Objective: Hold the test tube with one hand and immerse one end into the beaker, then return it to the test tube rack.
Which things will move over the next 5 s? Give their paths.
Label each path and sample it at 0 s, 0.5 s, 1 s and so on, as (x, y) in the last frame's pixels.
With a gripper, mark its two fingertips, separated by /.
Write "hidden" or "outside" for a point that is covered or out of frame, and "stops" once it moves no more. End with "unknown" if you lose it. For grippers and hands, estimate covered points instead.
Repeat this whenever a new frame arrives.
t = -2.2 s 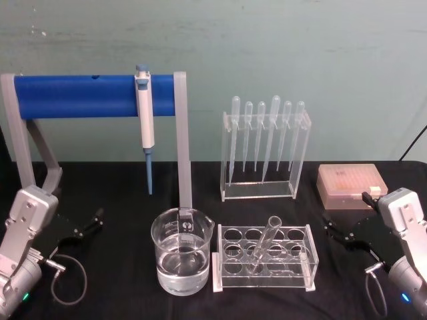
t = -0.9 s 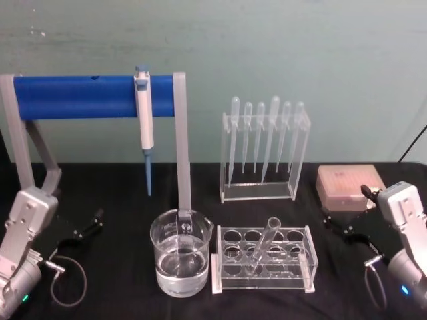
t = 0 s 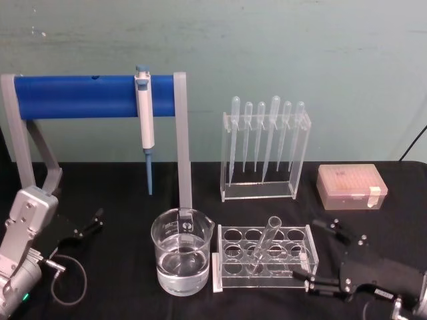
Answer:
glass test tube: (264, 245) (264, 245) (264, 245) (264, 245) (264, 245) (263, 246) (266, 234) (266, 212) (251, 194) (230, 181) (209, 167)
robot's right gripper: (295, 271)/(314, 227) (275, 272)/(290, 228) (255, 259)/(269, 216) (250, 257)/(263, 215) (252, 249)/(261, 221) (257, 240)/(260, 230) (259, 233)/(262, 223) (259, 200)/(262, 191) (255, 183)/(258, 174) (214, 152)/(217, 143) (198, 157)/(201, 147)

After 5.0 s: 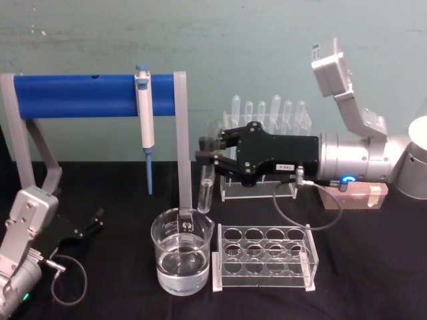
glass test tube: (209, 167) (202, 185) (194, 204) (190, 217) (189, 222) (188, 227) stops
robot's right gripper: (198, 157)/(201, 147) (182, 174)/(184, 163) (179, 195)/(181, 185) (181, 211)/(183, 201) (179, 219)/(181, 210) (177, 223)/(179, 214) stops

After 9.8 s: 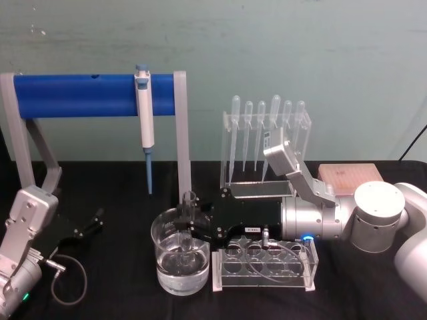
glass test tube: (187, 230) (187, 230) (187, 230) (188, 225) (191, 206) (209, 186) (250, 191) (271, 209) (268, 214) (266, 221) (264, 232)
robot's right gripper: (177, 223)/(179, 213) (177, 222)/(179, 213) (177, 222)/(179, 213) (179, 219)/(181, 209) (178, 197)/(180, 187) (197, 173)/(199, 162) (240, 182)/(243, 171) (262, 202)/(264, 191) (260, 206)/(262, 196) (259, 212)/(262, 202) (256, 225)/(259, 215)

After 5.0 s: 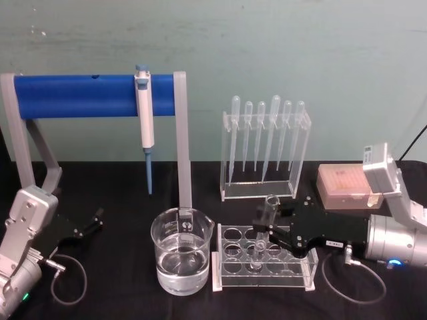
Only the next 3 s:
glass test tube: (264, 232) (262, 239) (262, 242) (261, 245) stops
robot's right gripper: (256, 225)/(259, 215) (254, 232)/(257, 222) (254, 234)/(257, 225) (250, 242)/(257, 217) (248, 249)/(261, 209) (243, 219)/(257, 175) (276, 180)/(304, 146)

